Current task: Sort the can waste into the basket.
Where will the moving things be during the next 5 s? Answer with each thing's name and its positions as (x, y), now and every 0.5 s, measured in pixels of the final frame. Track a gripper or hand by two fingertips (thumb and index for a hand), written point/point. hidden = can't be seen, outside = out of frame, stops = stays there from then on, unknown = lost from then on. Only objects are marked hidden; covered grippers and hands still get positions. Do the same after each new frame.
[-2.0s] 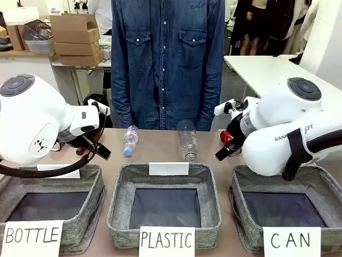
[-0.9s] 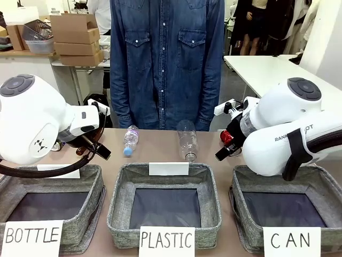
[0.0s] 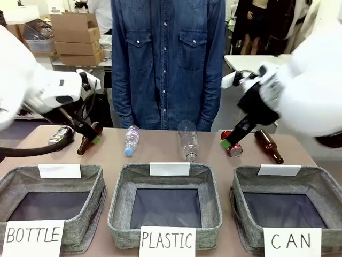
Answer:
brown glass bottle: (90, 138) (90, 138) (90, 138) (90, 138) (90, 138) (91, 139) (126, 94) (158, 5) (141, 34) (74, 155) (56, 188)
hand on the left: outside outside outside outside (97, 119)/(87, 125) (100, 131)/(87, 135) (136, 99)/(125, 90) (170, 6)/(167, 0) (153, 33)/(146, 30) (83, 143)/(65, 159) (71, 186)/(51, 198)
robot's left gripper: (93, 139)/(76, 124) (80, 130)/(62, 113) (50, 124)/(49, 124) (14, 91)/(22, 114) (16, 94)/(23, 116) stops
robot's right gripper: (240, 127)/(225, 141) (250, 123)/(236, 138) (286, 116)/(289, 108) (310, 88)/(323, 61) (312, 90)/(327, 62) (301, 96)/(300, 77) (279, 102)/(259, 101) (281, 103)/(262, 102) (268, 113)/(249, 111) (247, 132)/(230, 132) (241, 140)/(225, 140)

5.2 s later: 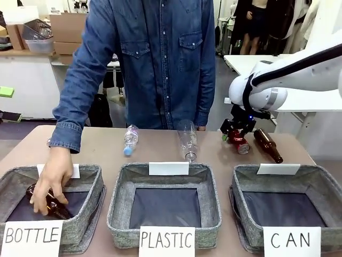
brown glass bottle: (49, 202) (48, 202) (45, 203) (41, 206) (36, 208) stops
red soda can: (238, 141) (239, 141) (239, 141) (241, 137) (259, 127) (309, 145) (314, 163) (309, 192) (301, 210) stops
brown glass bottle: (268, 146) (268, 146) (268, 146) (268, 146) (268, 146) (268, 146) (268, 146) (268, 146) (243, 131) (195, 83) (163, 33)
hand on the left: (66, 203)/(45, 214) (87, 148)/(79, 155) (133, 125)/(128, 128) outside outside outside outside outside outside outside outside
hand on the right: (198, 130)/(201, 134) outside outside outside outside outside outside (241, 129)/(249, 134) (234, 124)/(252, 131) (192, 79)/(195, 89) (167, 34)/(151, 43)
robot's right gripper: (240, 139)/(223, 139) (237, 140)/(226, 141) (238, 140)/(228, 140) (238, 139)/(230, 139) (252, 118)/(243, 116) (303, 153)/(297, 154) (306, 173)/(300, 175) (306, 166)/(297, 169) (309, 161)/(296, 165) (300, 145)/(296, 135) (304, 99)/(320, 67)

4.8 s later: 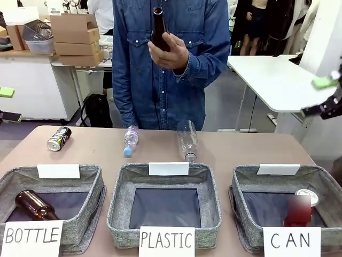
brown glass bottle: (160, 34) (166, 32) (142, 37) (117, 43) (92, 89) (64, 197) (57, 201) stops
hand on the left: outside (146, 71)/(151, 84) (133, 62)/(136, 80) (119, 53)/(120, 75) (100, 89)/(96, 110) (74, 192)/(59, 203) (84, 167)/(70, 176) (127, 114)/(124, 119) (128, 127)/(125, 131) (129, 128)/(125, 131) (132, 127)/(126, 131)
hand on the right: (164, 35)/(149, 44) (170, 33)/(155, 41) (184, 71)/(176, 77) (197, 108)/(196, 112) (203, 130)/(207, 134) (198, 130)/(202, 133) (197, 130)/(202, 134) (196, 132)/(200, 135) stops
robot's left gripper: (13, 95)/(21, 117) (13, 95)/(21, 117) (13, 95)/(21, 117) (13, 95)/(21, 117) outside outside outside outside (44, 105)/(21, 101) (53, 115)/(33, 109) (64, 135)/(49, 129)
robot's right gripper: (303, 113)/(313, 86) (299, 107)/(312, 75) (302, 107)/(315, 76) stops

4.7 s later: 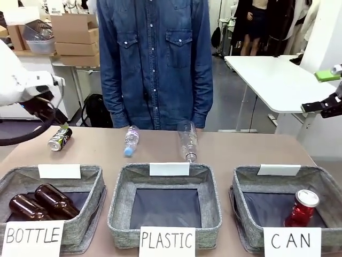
black soda can: (59, 139) (58, 139) (57, 139) (57, 138) (57, 137) (49, 122) (23, 103) (5, 122) (0, 152) (14, 145) (78, 142)
small plastic bottle with blue cap: (131, 140) (131, 140) (132, 138) (136, 120) (150, 45) (155, 12) (153, 68) (155, 150) (159, 209) (156, 209) (159, 207)
hand on the left: (129, 128)/(125, 131) (135, 127)/(127, 131) (140, 127)/(129, 132) (144, 114)/(131, 121) (159, 46)/(153, 47) (166, 20)/(164, 15) (156, 63)/(155, 69) (161, 142)/(157, 154) (175, 212)/(166, 220) (164, 183)/(157, 190) (147, 119)/(140, 125)
robot's left gripper: (64, 127)/(46, 120) (62, 139)/(46, 133) (62, 143)/(47, 137) (59, 140)/(54, 139) (60, 141)/(54, 139) (57, 130)/(49, 128) (24, 93)/(15, 93) outside outside outside (68, 153)/(76, 138)
robot's right gripper: (302, 107)/(315, 76) (302, 107)/(315, 76) (302, 107)/(315, 76) (302, 107)/(315, 76) (302, 107)/(315, 76) (302, 107)/(315, 76) (303, 107)/(315, 76) (303, 107)/(315, 76) (303, 107)/(315, 76) (303, 107)/(315, 76) outside

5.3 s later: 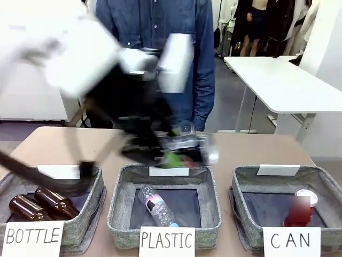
black soda can: (184, 150) (307, 141) (309, 155) (296, 178) (283, 201) (277, 210) stops
small plastic bottle with blue cap: (159, 207) (159, 207) (159, 207) (159, 207) (159, 207) (159, 207) (159, 207) (159, 207) (156, 208) (151, 211) (149, 211)
large clear plastic bottle: (188, 141) (188, 141) (188, 141) (186, 137) (185, 133) (178, 92) (172, 67) (167, 96) (166, 144) (167, 180) (168, 195)
red soda can: (301, 210) (301, 210) (301, 210) (308, 211) (314, 212) stops
hand on the right: outside outside outside outside (177, 123)/(197, 132) (173, 95)/(184, 105) (179, 62)/(166, 81) (173, 83)/(168, 112) (168, 122)/(178, 152) (168, 150)/(184, 173) (178, 120)/(183, 135)
robot's left gripper: (173, 163)/(179, 146) (299, 151)/(301, 137) (304, 165)/(306, 150) (304, 169)/(307, 145) (299, 167)/(303, 138) (278, 166)/(286, 138) (127, 132)/(148, 101) outside/(8, 117) (23, 110)/(25, 132) (2, 62)/(15, 95) (18, 79)/(26, 109)
robot's right gripper: outside outside outside outside outside outside outside (290, 129)/(293, 94) (260, 115)/(264, 78) (263, 94)/(270, 56) (263, 95)/(269, 56)

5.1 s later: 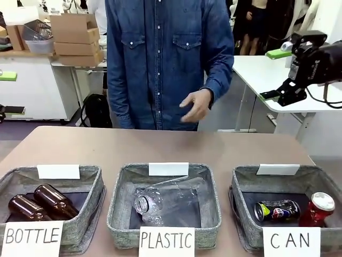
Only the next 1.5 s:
hand on the right: (181, 105)/(182, 120) (196, 130)/(199, 133) (192, 130)/(196, 134) (194, 132)/(198, 136)

